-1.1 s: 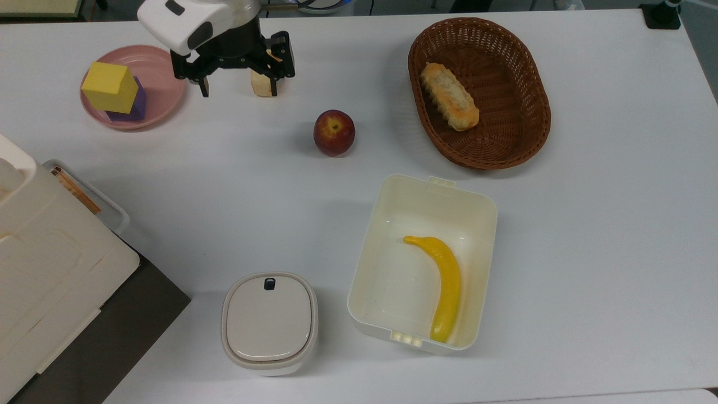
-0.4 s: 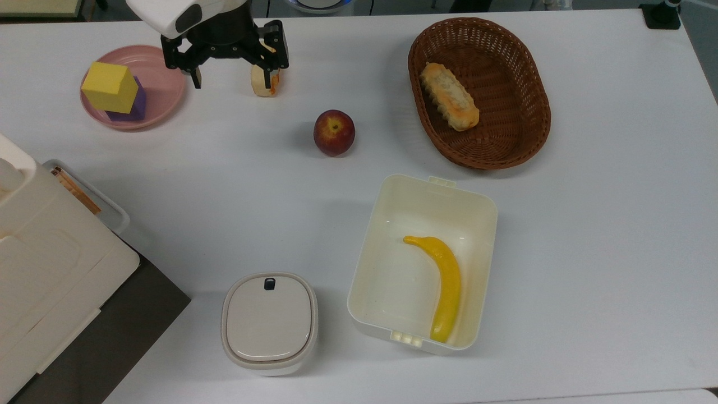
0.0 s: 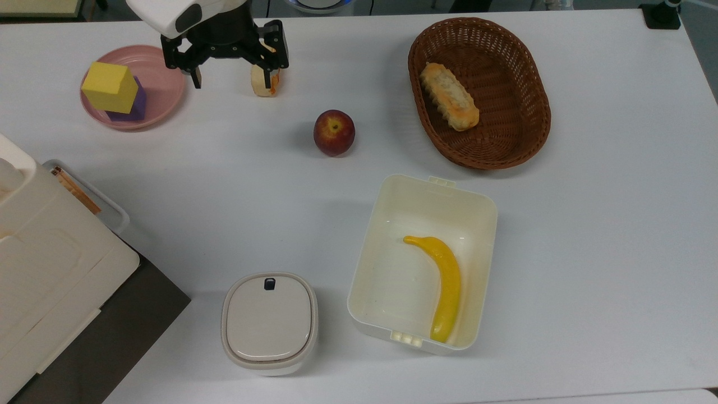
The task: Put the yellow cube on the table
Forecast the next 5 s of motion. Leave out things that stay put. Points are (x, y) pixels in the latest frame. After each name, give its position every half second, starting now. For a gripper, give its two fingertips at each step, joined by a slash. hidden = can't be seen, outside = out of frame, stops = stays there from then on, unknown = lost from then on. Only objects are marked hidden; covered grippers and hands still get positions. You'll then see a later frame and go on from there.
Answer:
gripper: (201, 83)/(264, 82) (203, 81)/(266, 80) (209, 76)/(271, 75) (220, 85)/(279, 83) (221, 80)/(279, 77) (163, 66)/(222, 68) (93, 43)/(150, 49) (82, 56)/(134, 63) (76, 72)/(127, 79) (89, 80)/(120, 83) (96, 85)/(126, 87)

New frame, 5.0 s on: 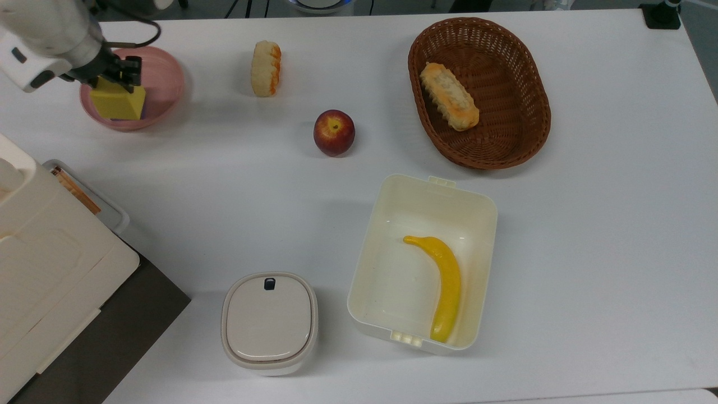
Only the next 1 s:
yellow cube: (118, 95) (178, 122) (229, 180)
gripper: (98, 85)/(128, 87) (162, 109)/(191, 110) (172, 111)/(228, 112)

